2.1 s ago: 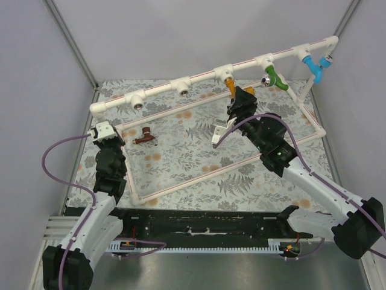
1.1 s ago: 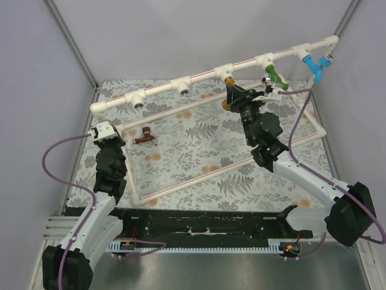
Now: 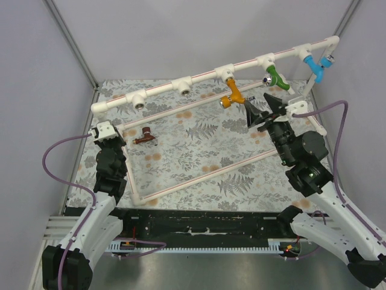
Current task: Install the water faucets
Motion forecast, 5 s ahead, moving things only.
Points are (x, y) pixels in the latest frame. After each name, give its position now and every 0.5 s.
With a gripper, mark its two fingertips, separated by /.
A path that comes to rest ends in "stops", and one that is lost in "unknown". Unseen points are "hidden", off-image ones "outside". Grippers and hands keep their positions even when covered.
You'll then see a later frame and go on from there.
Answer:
right gripper: (245, 101)/(265, 94) (235, 114)/(240, 97) (236, 101)/(239, 96) (237, 88)/(239, 95) (240, 84)/(245, 94) (248, 102)/(273, 90) (237, 112)/(245, 91) (233, 94)/(240, 86) (233, 87)/(242, 90) (239, 89)/(253, 90) (242, 103)/(257, 90)

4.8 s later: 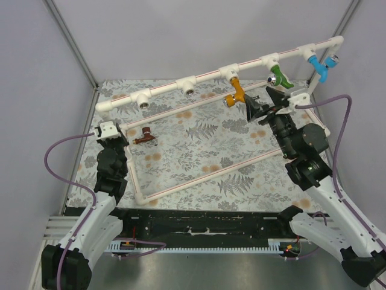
right gripper: (245, 95)/(267, 87) (239, 109)/(247, 92) (235, 94)/(244, 90) (237, 87)/(248, 92) (245, 100)/(267, 93) (240, 113)/(246, 92) (236, 94)/(241, 82) (236, 87)/(240, 90) (245, 84)/(253, 94) (242, 100)/(262, 86) (237, 96)/(244, 83)

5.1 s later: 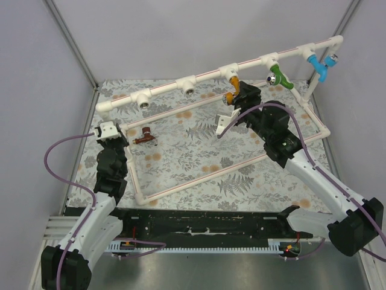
right gripper: (236, 95)/(241, 82) (234, 89)/(242, 87) (236, 90)/(248, 89) (246, 106)/(262, 86) (241, 102)/(251, 83) (235, 92)/(241, 81) (236, 83)/(246, 90) (249, 80)/(261, 90) (241, 97)/(249, 86) (234, 100)/(238, 84) (232, 87)/(243, 86)

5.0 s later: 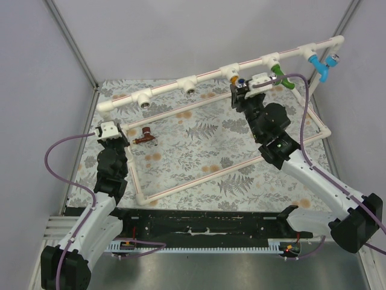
right gripper: (232, 86)/(244, 86) (243, 80)/(243, 95) (246, 103)/(271, 81) (240, 103)/(247, 85) (237, 92)/(244, 83) (235, 89)/(245, 85) (239, 88)/(264, 80) (233, 98)/(250, 94) (234, 94)/(249, 95) (242, 94)/(264, 92) (247, 115)/(270, 111)

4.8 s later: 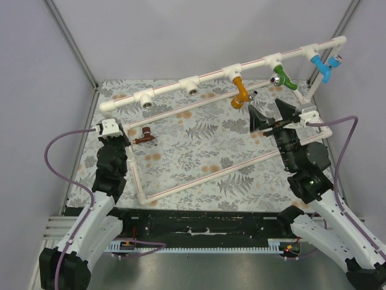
brown faucet: (145, 137) (145, 137) (145, 137) (145, 137) (145, 137) (145, 137) (145, 137) (151, 141) (170, 150) (182, 150) (180, 149)
left gripper: (108, 126)/(119, 124) (106, 127)/(120, 125) (103, 129)/(120, 127) (100, 133)/(117, 130) (111, 136)/(125, 135) (110, 126)/(123, 122) (110, 125)/(123, 121) (108, 127)/(121, 124) (118, 137)/(139, 141) (140, 143)/(166, 156) (146, 139)/(173, 152)
right gripper: (249, 105)/(276, 98) (242, 134)/(259, 137) (234, 155)/(243, 165) (223, 152)/(232, 162) (213, 153)/(224, 161) (172, 149)/(181, 157) (152, 138)/(158, 152) (153, 141)/(158, 150) (172, 149)/(176, 154) (190, 150)/(192, 156) (191, 152)/(190, 158)

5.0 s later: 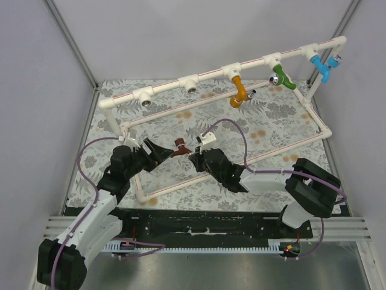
brown faucet: (180, 149) (179, 149) (179, 148) (182, 150) (184, 151) (184, 148) (183, 148) (183, 149) (185, 147) (197, 141) (207, 134)
left gripper: (147, 139)/(174, 152) (165, 150)/(176, 154) (172, 151)/(175, 154) (174, 154)/(177, 157) (177, 155)/(179, 159) (177, 151)/(179, 156) (177, 151)/(178, 156) (177, 151)/(178, 157) (171, 148)/(175, 154) (134, 134)/(154, 140) (110, 139)/(130, 135)
right gripper: (191, 152)/(190, 158) (190, 153)/(188, 158) (191, 153)/(186, 163) (197, 154)/(187, 164) (190, 154)/(184, 161) (186, 151)/(180, 159) (186, 150)/(182, 155) (186, 150)/(181, 156) (186, 149)/(182, 154) (199, 142)/(196, 147) (209, 133)/(207, 139)

